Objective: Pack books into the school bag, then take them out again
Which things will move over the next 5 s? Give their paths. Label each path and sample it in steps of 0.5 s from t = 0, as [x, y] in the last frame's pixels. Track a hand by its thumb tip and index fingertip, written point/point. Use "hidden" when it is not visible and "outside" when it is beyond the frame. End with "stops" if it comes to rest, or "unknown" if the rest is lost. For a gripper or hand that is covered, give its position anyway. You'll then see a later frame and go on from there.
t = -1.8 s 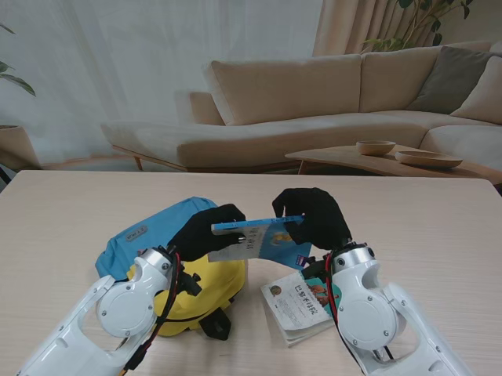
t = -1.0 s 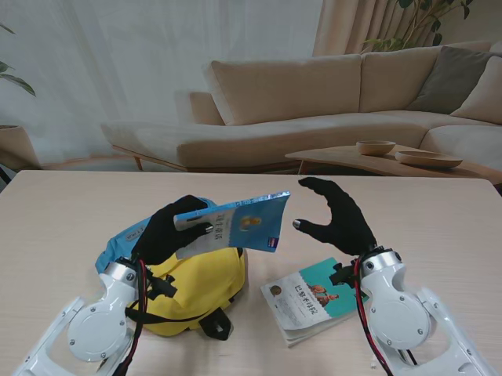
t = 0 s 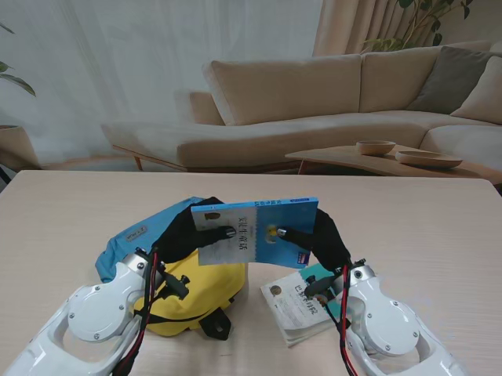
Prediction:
blue and white book: [255, 232] [262, 229] [269, 226] [275, 224] [282, 223] [286, 222] [286, 231] [275, 252] [253, 272] [227, 273] [204, 271]
left robot hand: [234, 233]/[231, 215] [224, 240]/[224, 218] [215, 247]/[218, 222] [207, 264]/[212, 237] [199, 298]/[206, 270] [196, 310]/[200, 285] [190, 284]/[192, 269] [176, 252]/[182, 242] [166, 232]/[172, 219] [168, 225]/[174, 213] [172, 227]/[178, 214]
right robot hand: [278, 232]/[289, 217] [285, 228]/[296, 214] [291, 224]/[302, 211] [297, 221]/[308, 210] [303, 219]/[313, 209] [307, 219]/[317, 209] [307, 226]/[316, 217] [295, 244]/[305, 233] [272, 264]/[282, 250] [246, 264]/[256, 251] [221, 263]/[230, 252]

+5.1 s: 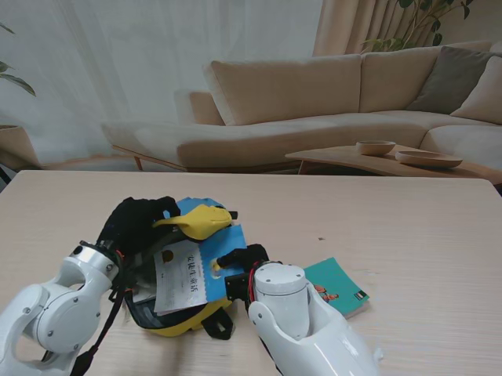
blue and white book: [201, 270] [192, 265] [185, 261] [180, 257] [175, 256] stops
left robot hand: [173, 228]/[178, 215] [172, 234]/[178, 221] [171, 238]/[178, 226] [173, 239]/[179, 227] [175, 240]/[181, 227] [175, 240]/[181, 227] [175, 240]/[181, 227] [174, 240]/[180, 227] [173, 238]/[179, 226] [173, 239]/[179, 227] [177, 244]/[183, 232]
right robot hand: [217, 262]/[227, 252] [204, 258]/[214, 246] [194, 255]/[204, 241] [191, 253]/[199, 238] [186, 251]/[194, 236] [182, 250]/[190, 235] [181, 247]/[190, 233] [186, 244]/[194, 229] [195, 241]/[205, 224] [214, 241]/[223, 223] [238, 245]/[245, 226]

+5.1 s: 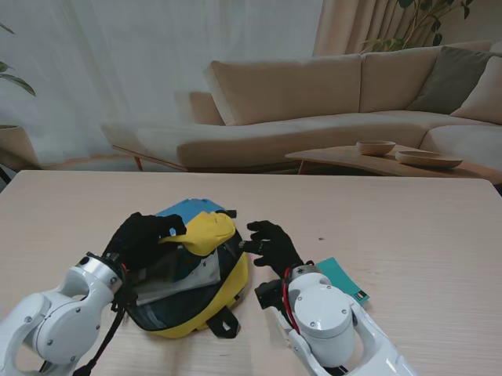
left robot hand: [177, 245]/[184, 233] [186, 278]/[191, 262] [196, 309]/[198, 280] [198, 275]/[202, 242] [202, 263]/[206, 230] [202, 266]/[206, 234] stops
right robot hand: [242, 245]/[248, 226] [268, 233]/[274, 213] [284, 226]/[289, 205] [298, 245]/[294, 221] [311, 267]/[298, 242] [322, 288]/[300, 261] [318, 302]/[292, 269] [314, 296]/[291, 262] [311, 292]/[291, 260] [314, 294]/[295, 261] [319, 296]/[300, 259]

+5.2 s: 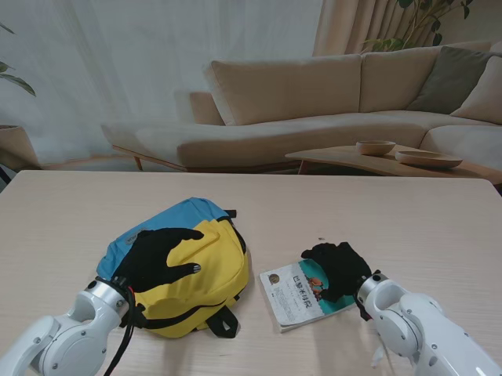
teal and white book: [310, 291] [310, 291] [310, 291] [310, 291] [310, 290] [308, 294] [306, 298] stops
right robot hand: [320, 295]/[302, 255] [316, 293]/[303, 253] [315, 294]/[301, 253] [315, 293]/[301, 253] [314, 292]/[301, 254] [311, 295]/[303, 257] [307, 298]/[304, 261] [316, 294]/[303, 262] [323, 297]/[305, 262] [322, 307]/[308, 265] [320, 305]/[306, 264]

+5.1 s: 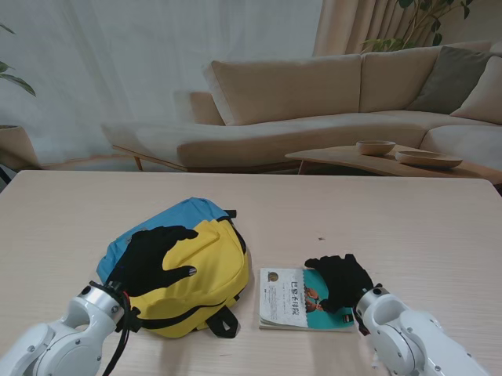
teal and white book: [306, 298] [306, 298] [306, 298] [306, 298] [306, 299] [305, 301] [303, 301] [307, 287] [307, 287] [306, 284] [305, 279]
right robot hand: [320, 305]/[306, 264] [321, 315]/[304, 266] [319, 320]/[301, 266] [318, 318]/[299, 263] [316, 315]/[301, 263] [312, 310]/[304, 265] [311, 309]/[303, 269] [321, 302]/[299, 274] [319, 307]/[304, 269] [318, 314]/[302, 264] [320, 311]/[301, 258]

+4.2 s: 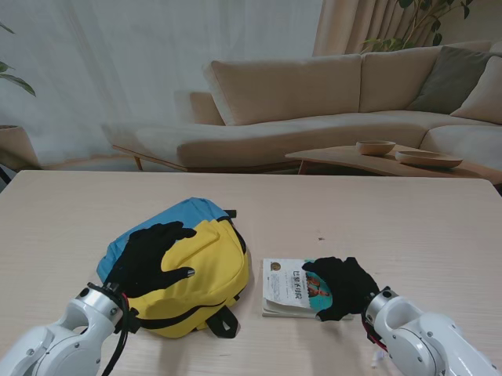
teal and white book: [307, 287] [306, 282] [305, 277] [305, 277] [305, 277] [305, 277] [305, 277] [305, 277] [305, 278] [302, 287] [300, 293]
right robot hand: [318, 316]/[303, 267] [319, 313]/[302, 261] [320, 310]/[301, 257] [319, 315]/[301, 265] [317, 304]/[304, 255] [319, 297]/[309, 253] [318, 298]/[303, 248] [315, 295]/[302, 244] [313, 291]/[304, 246] [307, 293]/[305, 253] [307, 294]/[308, 259]

